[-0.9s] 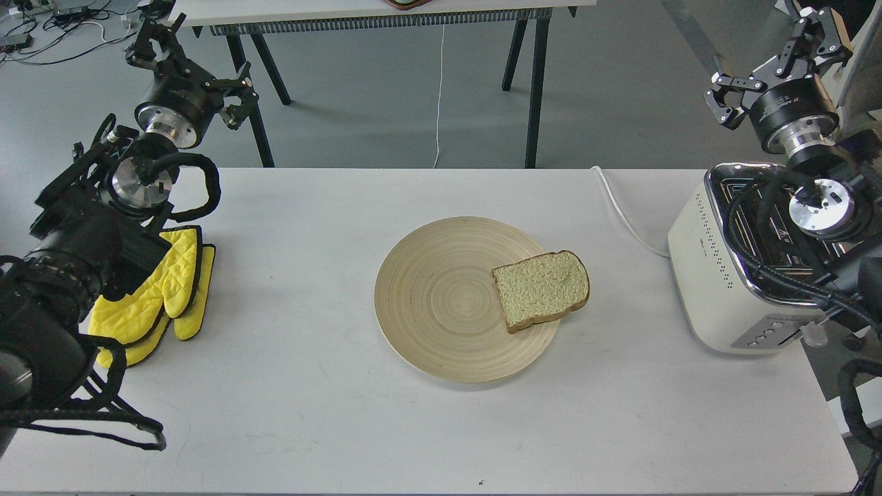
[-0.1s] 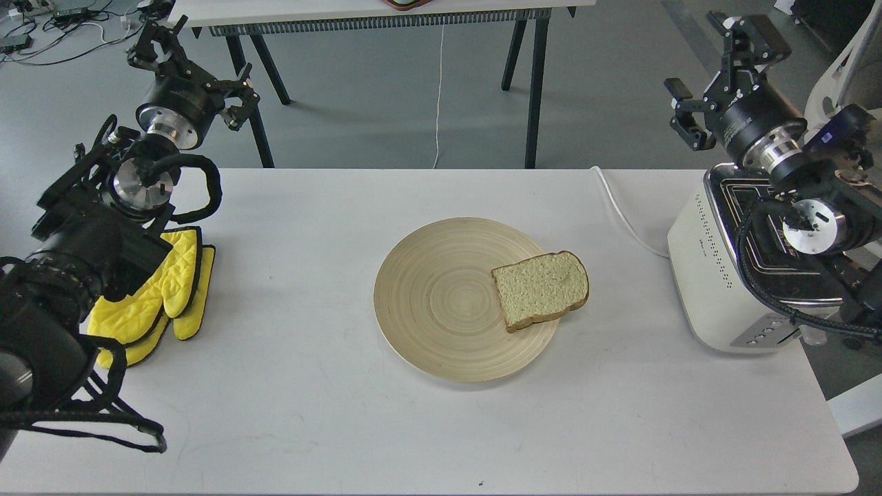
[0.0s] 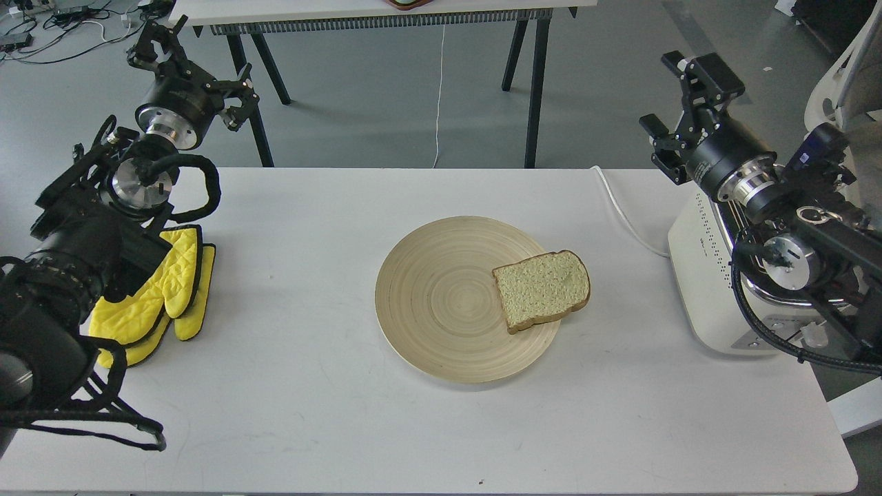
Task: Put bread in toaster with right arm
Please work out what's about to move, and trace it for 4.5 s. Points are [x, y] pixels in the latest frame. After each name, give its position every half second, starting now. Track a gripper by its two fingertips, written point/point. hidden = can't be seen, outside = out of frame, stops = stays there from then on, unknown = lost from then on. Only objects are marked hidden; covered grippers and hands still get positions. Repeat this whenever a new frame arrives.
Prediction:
slice of bread: [540, 289] [540, 289] [540, 289] [539, 287] [597, 232] [766, 168] [802, 189] [794, 208] [766, 220] [758, 223]
robot's right gripper: [657, 73]/[643, 126] [596, 211]/[610, 244] [577, 260]/[591, 283] [566, 280]/[568, 282] [621, 214]/[622, 216] [804, 129]/[806, 131] [828, 173]/[831, 174] [841, 186]/[845, 187] [768, 172]/[812, 185] outside/[804, 51]

